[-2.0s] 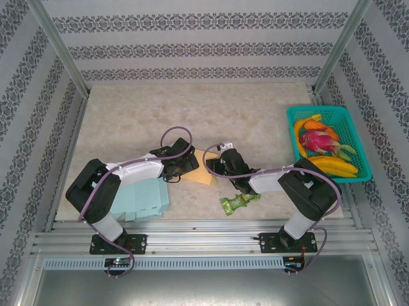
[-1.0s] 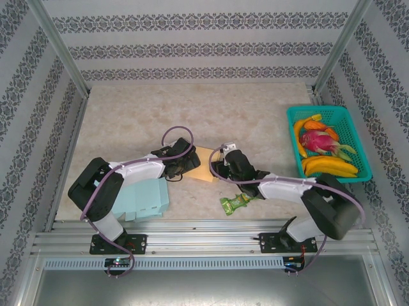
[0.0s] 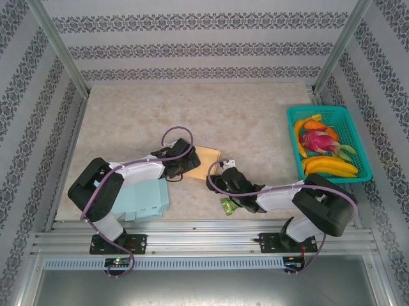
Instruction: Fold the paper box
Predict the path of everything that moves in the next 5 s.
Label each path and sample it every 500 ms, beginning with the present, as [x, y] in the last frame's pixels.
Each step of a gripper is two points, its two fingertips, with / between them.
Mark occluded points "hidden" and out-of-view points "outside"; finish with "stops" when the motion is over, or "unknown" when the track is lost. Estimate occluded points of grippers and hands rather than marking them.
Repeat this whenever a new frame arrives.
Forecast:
orange cardboard box: [202, 163] [202, 163] [202, 163] [202, 162] [202, 160] [201, 158] [201, 156] [201, 156] [198, 154] [197, 157] [196, 159]
robot's right gripper: [209, 178]/[217, 177] [207, 179]/[215, 178] [206, 180]/[213, 179] [207, 180]/[214, 178] [207, 178]/[214, 176] [208, 175]/[215, 172] [210, 172]/[217, 169] [208, 170]/[217, 167] [210, 161]/[220, 160] [213, 158]/[220, 158] [221, 158]/[222, 158]

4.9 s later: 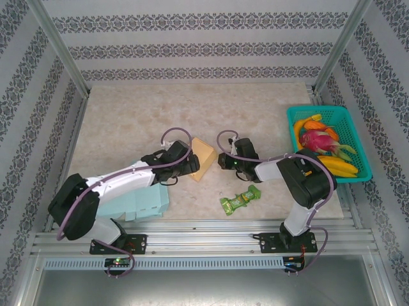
robot's left gripper: [175, 169]/[194, 164] [179, 152]/[197, 152] [192, 152]/[207, 154] [194, 153]/[210, 155] [180, 157]/[197, 153] [178, 165]/[195, 162] [181, 172]/[199, 171] [181, 172]/[200, 169] [182, 162]/[200, 159] [173, 166]/[192, 161] [178, 174]/[196, 167]
robot's right gripper: [220, 158]/[221, 159] [219, 157]/[219, 157] [218, 156]/[218, 156] [218, 156]/[218, 156] [222, 160]/[222, 160] [215, 173]/[215, 173] [210, 175]/[210, 175] [204, 173]/[204, 173] [206, 178]/[207, 178] [214, 162]/[227, 159] [210, 154]/[221, 150]

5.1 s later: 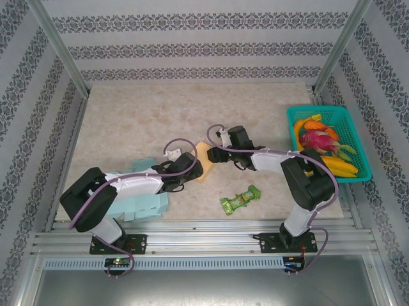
orange cardboard box: [200, 162] [204, 154] [219, 138] [232, 129] stops
robot's left gripper: [179, 174]/[197, 168] [186, 165]/[202, 160] [204, 135]/[220, 132] [217, 120]/[233, 119] [216, 121]/[234, 120] [203, 128]/[222, 127] [156, 167]/[176, 162] [143, 177]/[163, 172] [131, 181]/[151, 174] [117, 188]/[136, 177] [117, 190]/[136, 180]
robot's right gripper: [209, 154]/[220, 151] [214, 149]/[220, 148] [232, 136]/[240, 136] [242, 132]/[249, 133] [242, 126]/[252, 128] [251, 127]/[261, 129] [221, 167]/[231, 163] [213, 183]/[223, 177] [188, 188]/[197, 182] [159, 185]/[167, 181] [157, 185]/[157, 185]

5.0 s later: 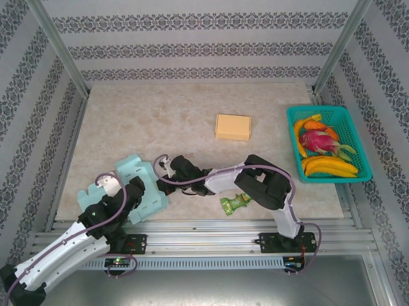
light blue paper box: [124, 192] [168, 157] [199, 149] [208, 157] [205, 160] [202, 166] [204, 171] [207, 172] stops
robot's left gripper: [117, 190]/[136, 180] [122, 182]/[140, 173] [132, 167]/[153, 162] [153, 149]/[174, 154] [162, 147]/[183, 154] [162, 144]/[184, 151] [162, 144]/[184, 151] [158, 153]/[179, 158] [163, 168]/[182, 174] [161, 166]/[180, 168] [164, 170]/[182, 172]
robot's right gripper: [157, 185]/[157, 185] [189, 135]/[189, 135] [220, 130]/[220, 130] [213, 134]/[213, 134] [208, 133]/[208, 133] [204, 141]/[204, 141] [205, 146]/[205, 146] [209, 143]/[209, 143] [212, 144]/[212, 144] stops

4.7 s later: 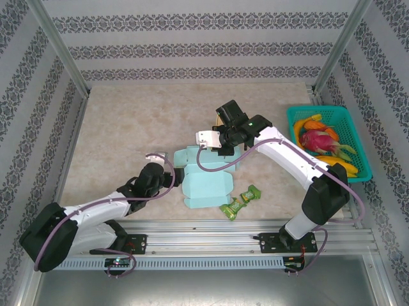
light blue paper box: [207, 175] [208, 175] [209, 174] [209, 175] [210, 178] [203, 181] [197, 179] [194, 175] [195, 176] [197, 175] [198, 174]
robot's left gripper: [161, 166]/[180, 169] [167, 169]/[186, 172] [176, 162]/[195, 165] [178, 157]/[197, 159] [154, 170]/[173, 172] [140, 173]/[160, 173] [142, 175]/[161, 175] [145, 174]/[161, 174] [155, 172]/[168, 174] [165, 170]/[175, 172] [170, 165]/[182, 168]
robot's right gripper: [212, 147]/[212, 147] [212, 146]/[212, 146] [212, 148]/[212, 148] [215, 146]/[215, 146] [214, 151]/[214, 151] [197, 156]/[197, 156] [192, 153]/[192, 153] stops

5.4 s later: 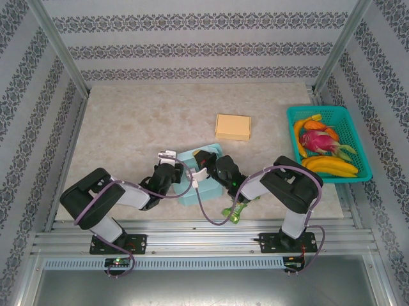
light blue paper box: [198, 173] [196, 169] [197, 170] [197, 171] [197, 171] [196, 170] [194, 171] [187, 173] [183, 177] stops
robot's left gripper: [170, 160]/[179, 162] [168, 157]/[172, 157] [168, 156]/[173, 156] [160, 161]/[175, 160] [163, 163]/[178, 165] [173, 160]/[176, 160] [173, 160]/[174, 160] [167, 162]/[168, 162] [163, 169]/[164, 169] stops
robot's right gripper: [194, 154]/[194, 154] [195, 152]/[195, 152] [196, 151]/[196, 151] [197, 149]/[197, 149] [198, 148]/[198, 148] [198, 148]/[198, 148] [198, 153]/[200, 144] [206, 149]/[214, 140] [189, 151]/[200, 148] [187, 152]/[199, 150] [181, 158]/[191, 157]

